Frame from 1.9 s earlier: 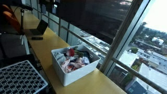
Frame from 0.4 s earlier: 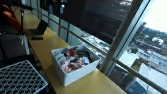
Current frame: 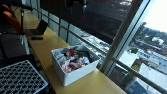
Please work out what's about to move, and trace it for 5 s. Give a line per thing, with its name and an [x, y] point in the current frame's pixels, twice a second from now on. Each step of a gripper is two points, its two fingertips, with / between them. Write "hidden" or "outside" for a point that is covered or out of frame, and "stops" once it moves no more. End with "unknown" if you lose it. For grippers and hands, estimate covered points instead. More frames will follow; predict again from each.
red plush radish with green leaves: [74, 52] [74, 52] [74, 52] [74, 53] [73, 56] [73, 57] [73, 50] [73, 33] [66, 27] [58, 39] [55, 48]
gripper: [84, 13]/[72, 14] [88, 27]/[79, 25] [83, 41]/[77, 37] [77, 55]/[72, 51] [76, 64]/[71, 58] [73, 65]/[70, 60] [73, 57]/[73, 56] [77, 35]/[77, 34] [66, 24]/[66, 23] [59, 36]/[58, 36] [61, 39]/[58, 37]

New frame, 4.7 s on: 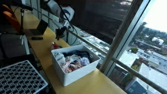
red plush radish with green leaves: [55, 47] [54, 48] [52, 49] stops
lavender patterned cloth: [83, 62] [83, 62] [83, 62] [83, 62] [82, 63] [81, 64] [80, 62] [80, 50] [80, 27] [69, 14] [56, 22]
small white fabric piece: [73, 58] [73, 58] [73, 58] [72, 58] [70, 59] [68, 59] [69, 58] [69, 44] [68, 19] [58, 4] [48, 14]
light grey garment: [60, 58] [60, 58] [60, 58] [60, 58] [60, 58] [58, 59] [57, 60] stops
dark blue garment: [78, 55] [78, 55] [78, 55] [78, 55] [78, 55] [76, 57] [75, 58] stops
pale pink printed shirt: [72, 67] [72, 67] [72, 67] [72, 67] [71, 67] [69, 68] [67, 69] stops
white plastic basket: [75, 65] [75, 65] [75, 65] [75, 65] [75, 65] [74, 66] [73, 67] stops
gripper: [58, 40]/[57, 39] [68, 37]/[63, 35] [85, 42]/[78, 40] [87, 55]/[80, 52] [81, 66]/[75, 62] [78, 69]/[74, 65] [76, 65]/[75, 64] [81, 49]/[80, 48] [83, 21]/[82, 20] outside [58, 17]/[56, 16]

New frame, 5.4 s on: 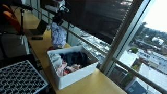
lavender patterned cloth: [58, 36] [55, 44] [55, 47] stops
small white fabric piece: [49, 27] [41, 44] [38, 50] stops
light grey garment: [56, 60] [56, 60] [56, 60] [56, 60] [56, 60] [56, 61] [57, 61] [59, 61] [63, 53] [68, 45] [71, 37]
dark blue garment: [75, 58] [75, 58] [75, 58] [75, 58] [75, 58] [75, 58] [76, 59] [77, 58] [79, 51] [81, 44] [81, 37]
bright pink cloth: [62, 61] [62, 61] [62, 61] [62, 61] [62, 61] hidden hidden hidden hidden hidden [81, 18]
pale pink printed shirt: [68, 69] [68, 69] [68, 69] [68, 69] [68, 69] [68, 70] [69, 70] [70, 70] [71, 70] stops
gripper: [57, 29]/[56, 28] [59, 31]/[55, 29] [77, 33]/[70, 30] [77, 51]/[71, 47] [67, 62]/[61, 56] [67, 69]/[61, 64] [68, 71]/[63, 66] [70, 67]/[67, 65] [73, 58]/[71, 57] [79, 35]/[78, 34] [78, 6]/[77, 7]

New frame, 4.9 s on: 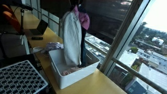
light grey garment: [71, 38] [66, 33] [61, 27] [56, 23] [54, 35] [53, 40] [51, 43] [50, 46] stops
dark blue garment: [82, 38] [75, 33] [69, 27] [62, 23] [61, 33] [61, 38] [61, 40] [62, 42] [62, 42] [62, 42] hidden
bright pink cloth: [82, 18] [77, 14] [72, 10] [66, 8] [60, 23] [58, 33] [59, 39] [60, 44] [60, 46] stops
gripper: [79, 10]/[78, 10] outside outside [65, 1]/[63, 1] [59, 18]/[58, 18] [56, 29]/[55, 29] [61, 29]/[57, 29] [72, 23]/[65, 23] [83, 39]/[76, 37] [76, 56]/[68, 53] [70, 68]/[59, 66]

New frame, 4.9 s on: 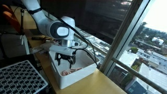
pale pink printed shirt: [71, 72] [70, 73] [69, 73] [69, 73] [69, 73] [69, 74] [70, 74] [72, 68] [67, 48] [62, 27] [59, 31]
gripper: [70, 68]/[60, 65] [68, 67]/[56, 67] [71, 65]/[59, 69] [80, 62]/[70, 66] [77, 75]/[66, 77] [74, 81]/[64, 83] [72, 80]/[68, 80] [75, 65]/[74, 65] [77, 38]/[76, 38] [65, 20]/[64, 20] [61, 27]/[60, 27]

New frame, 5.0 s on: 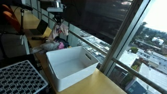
pale pink printed shirt: [59, 31] [57, 40] stops
gripper: [61, 27]/[60, 27] [58, 40]/[57, 40] [58, 38]/[55, 38] [63, 26]/[56, 25] [63, 27]/[55, 26] [63, 28]/[55, 26] [61, 29]/[54, 28] [59, 37]/[52, 36] [55, 44]/[48, 43] [55, 47]/[50, 46] [52, 44]/[51, 44]

